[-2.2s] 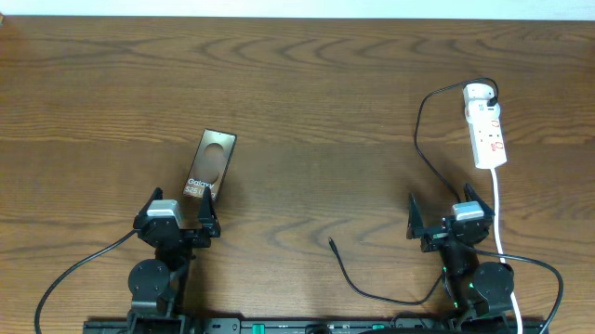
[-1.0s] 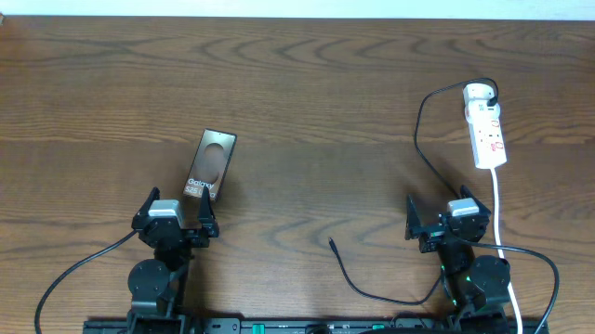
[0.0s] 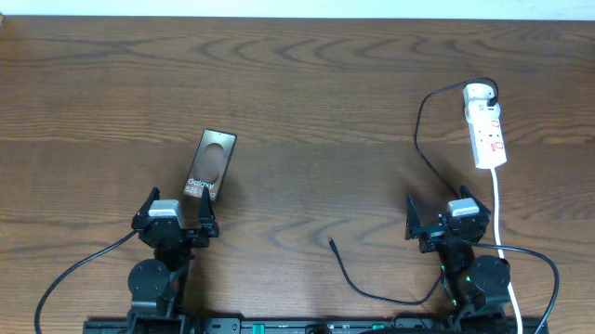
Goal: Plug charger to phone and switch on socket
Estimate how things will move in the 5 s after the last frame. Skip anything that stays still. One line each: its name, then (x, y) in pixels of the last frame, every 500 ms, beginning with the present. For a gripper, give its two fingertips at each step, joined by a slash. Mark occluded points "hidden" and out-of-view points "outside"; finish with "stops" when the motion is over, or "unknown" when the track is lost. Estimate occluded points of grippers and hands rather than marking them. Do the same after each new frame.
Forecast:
robot's left gripper: (162, 190)/(206, 190) (162, 190)/(206, 190) (162, 190)/(206, 190) (162, 190)/(206, 190) (162, 190)/(206, 190) (162, 190)/(206, 190) (162, 190)/(206, 190) (147, 167)/(196, 166) (164, 109)/(211, 111) (181, 118)/(223, 120) (184, 135)/(225, 137)

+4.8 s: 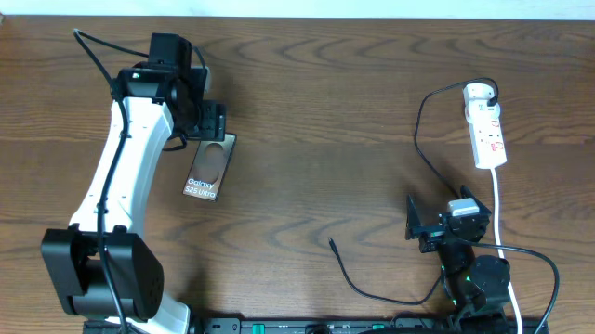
robot's left gripper: (187, 130)/(220, 131) (184, 139)/(228, 142) (189, 158)/(231, 160) (192, 159)/(233, 163) (193, 153)/(233, 159) (194, 156)/(234, 162) (196, 161)/(235, 168) stops

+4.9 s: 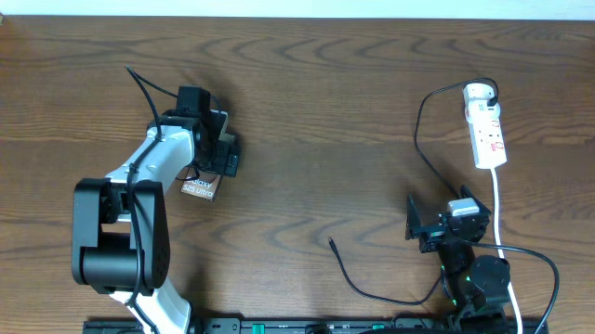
Galaxy smartphone: (209, 164) (209, 165) (209, 165) (210, 165) (211, 164) (211, 164) (211, 164) (213, 157) (212, 127) (220, 122) (210, 121)
robot's left gripper: (193, 159)/(232, 166) (193, 164)/(232, 172) (193, 164)/(232, 172) (196, 164)/(230, 171) (198, 165)/(227, 170) (198, 165)/(227, 170) (199, 165)/(227, 170) (200, 162)/(229, 167) (196, 127)/(229, 126) (220, 134)/(238, 110) (223, 139)/(215, 100)

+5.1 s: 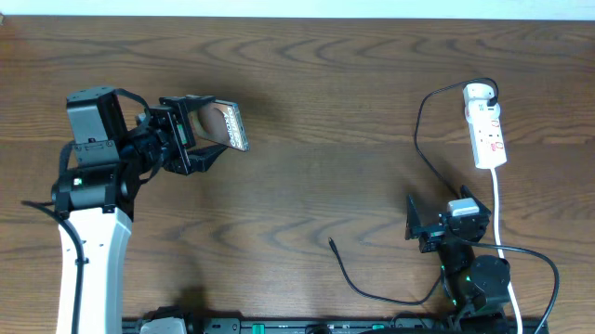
Galaxy smartphone: (207, 121) (209, 122) (208, 122) (199, 144) (189, 166) (183, 178) (182, 176) (184, 176) (190, 173) (196, 170) (201, 168)
robot's left gripper: (223, 139)/(213, 100) (227, 139)/(214, 101) (226, 139)/(213, 100) (187, 173)/(193, 138) (165, 196)/(182, 165) (173, 189)/(192, 159) (173, 188)/(191, 158) (179, 189)/(190, 156) (193, 190)/(194, 155) (201, 190)/(199, 155) (202, 184)/(198, 149)
robot's right gripper: (409, 196)/(459, 187) (409, 196)/(459, 187) (409, 196)/(459, 187) (409, 196)/(459, 187) (409, 196)/(459, 187) (414, 188)/(466, 179) (393, 142)/(443, 120) (315, 113)/(323, 93) (252, 126)/(262, 126) (227, 136)/(241, 140) (221, 145)/(237, 150)

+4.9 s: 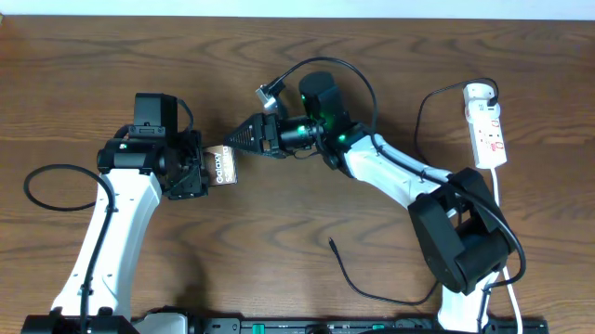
Galaxy smartphone: (201, 168) (202, 167) (205, 166) (207, 166) (208, 166) (209, 166) (209, 166) stops
robot's left gripper: (202, 184)/(198, 150) (203, 184)/(198, 150) (209, 184)/(203, 150) (211, 184)/(205, 150) (213, 184)/(207, 150) (213, 184)/(207, 151) (213, 184)/(207, 151) (213, 184)/(207, 151) (213, 184)/(207, 150) (213, 185)/(207, 149) (216, 187)/(212, 145)
robot's right gripper: (225, 142)/(241, 147) (212, 159)/(229, 162) (210, 166)/(227, 167) (206, 170)/(223, 170) (206, 168)/(223, 167) (207, 168)/(220, 167) (209, 168)/(218, 167) (212, 168)/(216, 167) stops

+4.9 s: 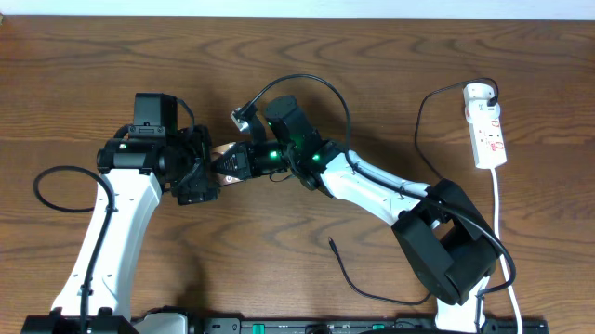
Galaxy smartphone: (209, 166) (227, 151) (245, 122) (241, 102) (237, 82) (225, 84) (218, 85) stops
robot's left gripper: (215, 188)/(210, 145) (218, 181)/(219, 137) (215, 148)/(222, 105) (214, 110)/(222, 70) (216, 104)/(223, 65) (212, 96)/(212, 64) (212, 90)/(212, 71) (212, 84)/(212, 78) (212, 82)/(212, 78) stops
robot's right gripper: (214, 167)/(215, 167) (231, 148)/(231, 148) (249, 118)/(249, 118) (246, 98)/(246, 98) (244, 80)/(244, 81) (234, 83)/(234, 83) (229, 86)/(229, 86) (229, 86)/(229, 86) (229, 85)/(229, 86) (228, 85)/(228, 85) (226, 85)/(226, 90)

